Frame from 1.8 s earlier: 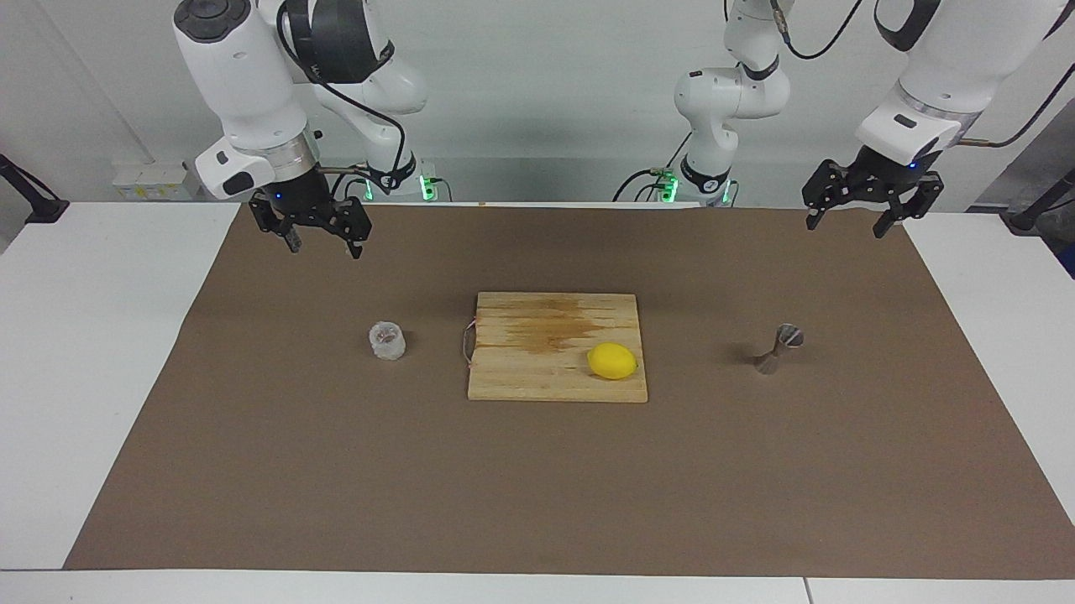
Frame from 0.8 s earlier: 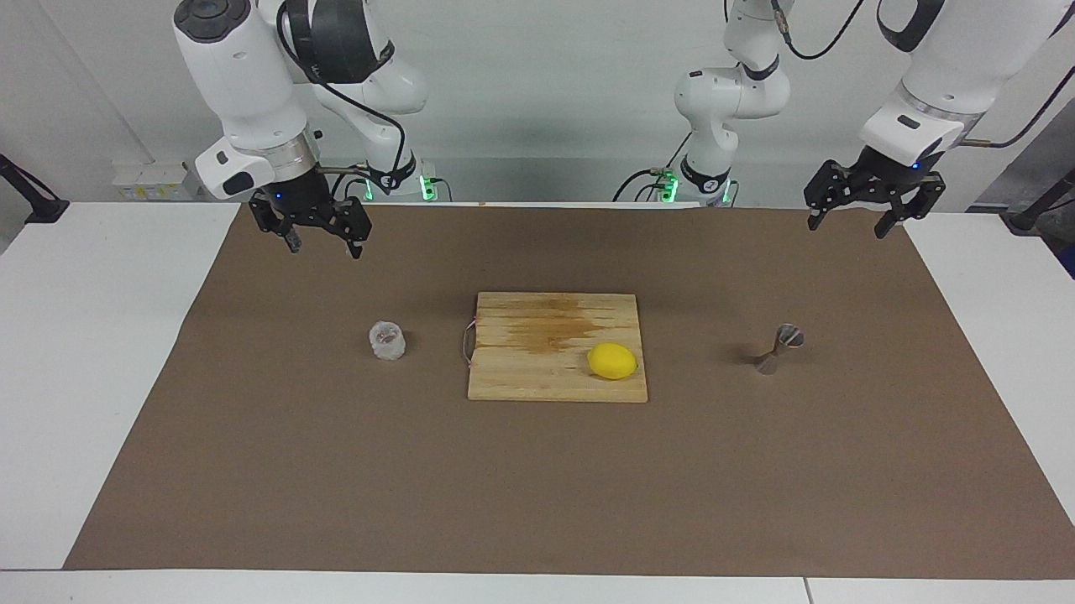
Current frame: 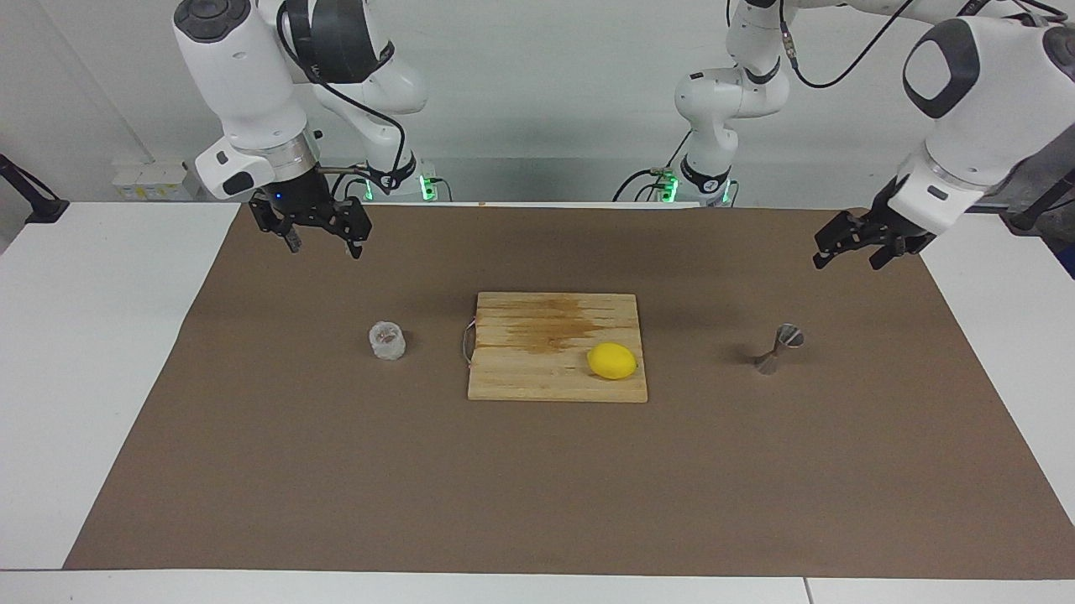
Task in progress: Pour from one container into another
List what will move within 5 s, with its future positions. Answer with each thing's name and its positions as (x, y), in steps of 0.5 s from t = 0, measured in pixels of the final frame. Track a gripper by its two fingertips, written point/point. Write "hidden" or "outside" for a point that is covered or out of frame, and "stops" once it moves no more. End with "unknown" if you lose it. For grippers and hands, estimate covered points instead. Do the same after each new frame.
robot's left gripper: (821, 263)/(873, 263) (857, 306)/(878, 291) (842, 337)/(846, 308) (826, 357)/(816, 319) (805, 360)/(793, 320) (798, 364)/(785, 324) (794, 362)/(781, 322) (792, 361)/(778, 321) (792, 361)/(778, 321) (787, 359)/(775, 324) (782, 350)/(775, 334)

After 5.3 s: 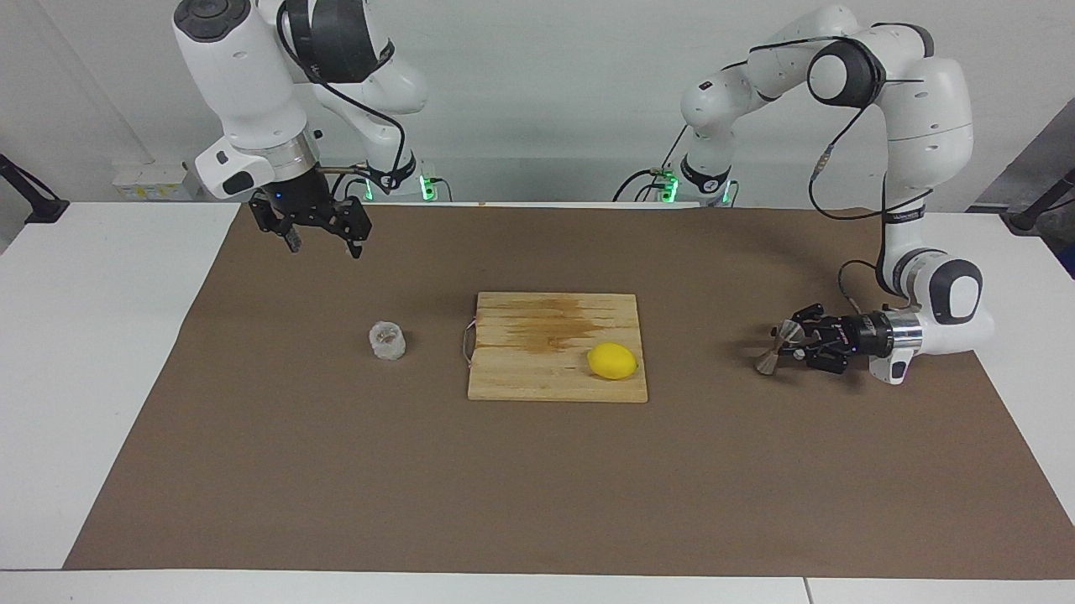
metal jigger: (778, 347) (772, 342) (751, 330) (701, 315) (637, 311) (585, 308) (561, 308) (558, 314) stops
robot's left gripper: (781, 351)/(775, 334) (778, 345)/(771, 328) (752, 332)/(744, 314) (703, 319)/(696, 301) (635, 317)/(630, 299) (580, 316)/(574, 298) (555, 313)/(549, 298) (556, 319)/(549, 304) stops

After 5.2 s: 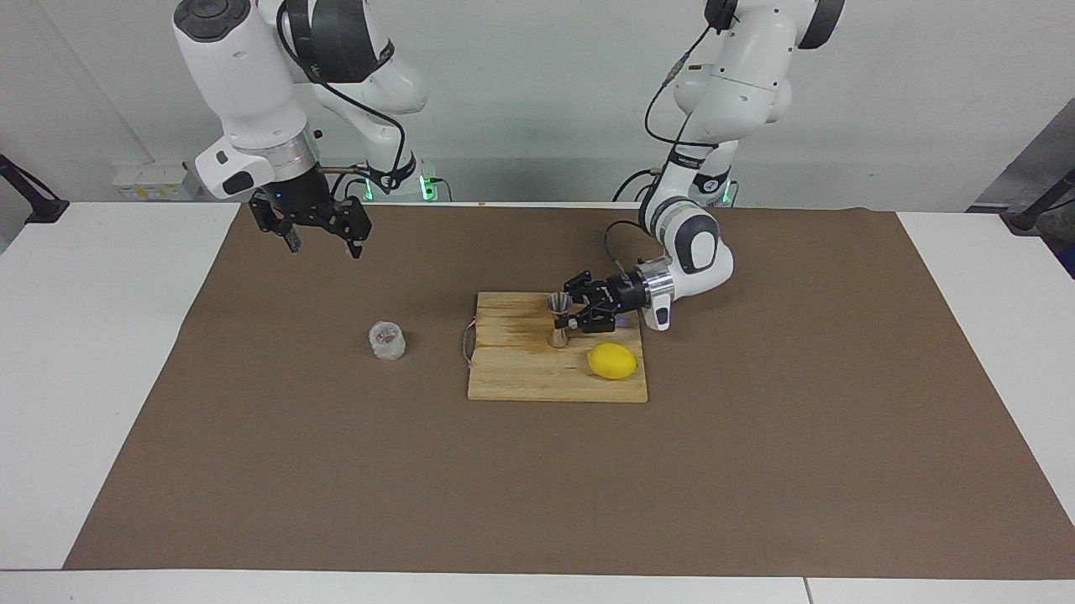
robot's left gripper: (556, 327)/(548, 309) (567, 335)/(551, 301) (581, 332)/(567, 299) (622, 326)/(615, 293) (687, 318)/(688, 287) (743, 320)/(753, 292) (797, 305)/(824, 289) (837, 289)/(888, 284) (807, 253)/(868, 256) (810, 219)/(868, 222) (810, 223)/(869, 225)
robot's right gripper: (299, 249)/(356, 254) (299, 249)/(356, 254) (299, 249)/(356, 254) (283, 249)/(338, 256) (293, 250)/(352, 251) (296, 270)/(355, 256) (314, 296)/(362, 267) (322, 325)/(355, 286) (343, 345)/(368, 304) (359, 358)/(378, 317) (374, 372)/(389, 332)

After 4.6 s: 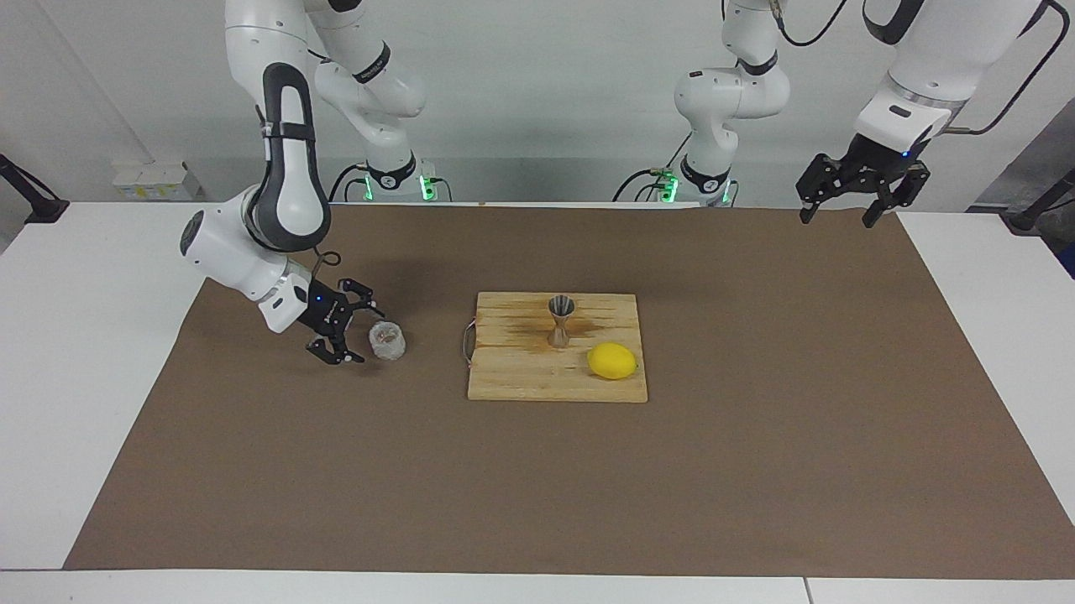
small clear glass: (388, 341) (388, 341) (390, 341) (391, 341) (391, 341) (391, 343) (399, 343) (425, 330) (468, 313) (514, 299) (528, 290)
robot's right gripper: (362, 360)/(381, 319) (374, 372)/(390, 332) (386, 372)/(400, 332) (388, 372)/(402, 332) (388, 372)/(402, 332) (394, 367)/(403, 339) (400, 365)/(408, 342) (429, 351)/(436, 327) (470, 335)/(476, 311) (512, 321)/(519, 297) (525, 310)/(528, 287)

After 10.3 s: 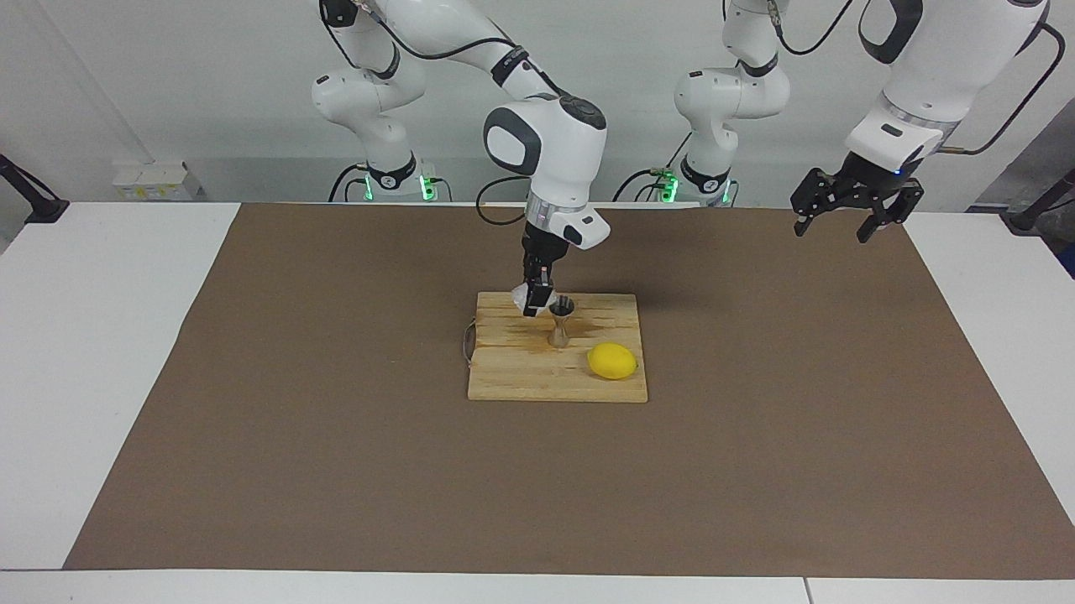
small clear glass: (534, 297) (537, 295) (538, 294) (539, 293) (537, 291) (535, 289) (526, 292) (505, 300) (473, 311) (432, 325) (415, 331)
robot's right gripper: (529, 315)/(527, 297) (532, 313)/(530, 295) (533, 312)/(532, 294) (534, 311)/(535, 292) (529, 311)/(532, 292) (527, 309)/(531, 289) (517, 312)/(524, 292) (495, 322)/(501, 300) (464, 334)/(470, 310) (430, 346)/(436, 322) (404, 354)/(408, 331)

